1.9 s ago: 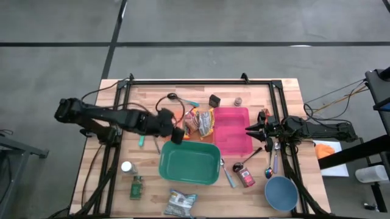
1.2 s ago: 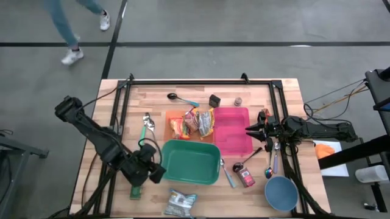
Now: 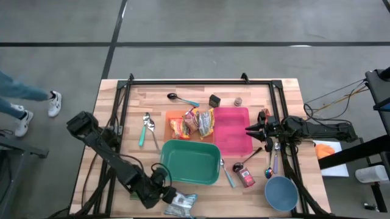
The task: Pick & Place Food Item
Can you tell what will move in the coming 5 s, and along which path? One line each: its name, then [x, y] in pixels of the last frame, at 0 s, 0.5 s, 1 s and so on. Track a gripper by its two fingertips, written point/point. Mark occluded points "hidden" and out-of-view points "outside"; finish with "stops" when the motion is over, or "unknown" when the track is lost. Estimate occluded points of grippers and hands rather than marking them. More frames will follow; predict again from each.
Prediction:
silver-blue snack bag: [180, 204] [180, 204] [180, 204] [179, 205] [179, 205] [179, 205] [179, 206] [178, 205] [179, 203] [179, 195] [178, 182]
green plastic tub: [190, 162] [191, 170] [192, 174] [193, 170] stops
robot's left gripper: [168, 192]/[176, 196] [169, 191]/[179, 194] [169, 192]/[179, 195] [171, 193]/[179, 197] [168, 193]/[176, 196] [169, 192]/[178, 195] [171, 190]/[178, 193] [174, 191]/[175, 192] [175, 191]/[175, 191] [176, 189]/[176, 189] [175, 176]/[175, 176]

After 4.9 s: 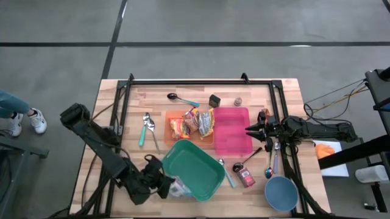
silver-blue snack bag: [177, 187] [182, 164] [187, 142] [192, 120] [193, 126] [190, 132] stops
robot's left gripper: [175, 179]/[175, 180] [177, 157]/[177, 157] [187, 122]/[187, 122] [188, 110]/[188, 110] [189, 120]/[189, 120] [191, 129]/[191, 129] [188, 128]/[194, 132] [188, 124]/[198, 130] [187, 108]/[196, 115] [195, 101]/[202, 112] [193, 94]/[198, 107]

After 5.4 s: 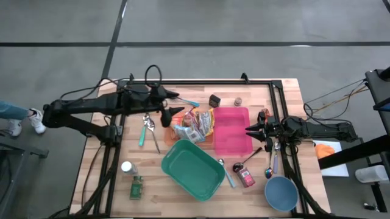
robot's left gripper: [178, 94]/[184, 107] [164, 103]/[165, 117] [153, 107]/[152, 120] [154, 108]/[154, 121] [154, 106]/[157, 115] [152, 114]/[155, 122] [157, 125]/[163, 132] [140, 144]/[149, 152] [118, 158]/[128, 165] [122, 161]/[130, 170] [122, 161]/[128, 172]

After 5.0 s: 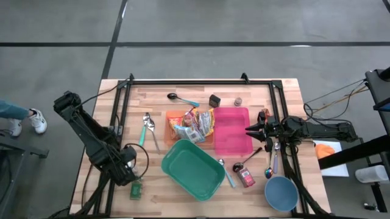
white-capped shaker: [129, 168] [129, 168] [130, 168] [132, 168] [133, 168] [133, 168] [132, 165] [136, 157] [144, 149] hidden hidden
robot's left gripper: [122, 161]/[128, 172] [123, 163]/[128, 174] [123, 161]/[128, 171] [125, 161]/[129, 172] [126, 163]/[130, 174] [126, 165]/[129, 172] [126, 165]/[129, 172] [128, 153]/[133, 159] [150, 145]/[153, 153] [174, 145]/[176, 154] [183, 148]/[184, 156]

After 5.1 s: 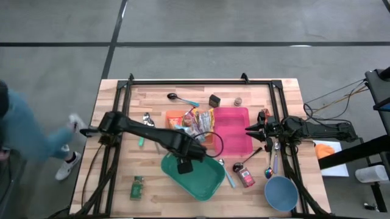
robot's left gripper: [183, 148]/[185, 156] [183, 150]/[185, 158] [184, 149]/[187, 161] [176, 143]/[181, 155] [148, 136]/[159, 144] [134, 156]/[148, 161] [129, 174]/[143, 177] [133, 180]/[145, 182] [133, 180]/[145, 182] [134, 181]/[145, 183] [135, 181]/[142, 183]

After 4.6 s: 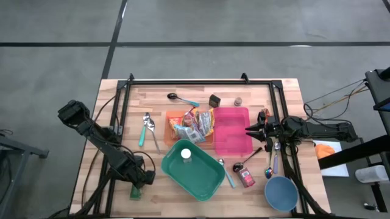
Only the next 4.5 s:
green spice jar: [136, 188] [138, 182] [140, 176] [151, 156] [165, 155] [173, 160] [176, 162] [178, 162] [182, 165] [186, 169]
robot's left gripper: [134, 181]/[144, 183] [136, 181]/[143, 183] [140, 168]/[147, 169] [153, 146]/[160, 150] [167, 149]/[174, 154] [173, 151]/[180, 155] [177, 154]/[184, 159] [178, 154]/[185, 160] [177, 153]/[187, 160] [177, 152]/[186, 159]

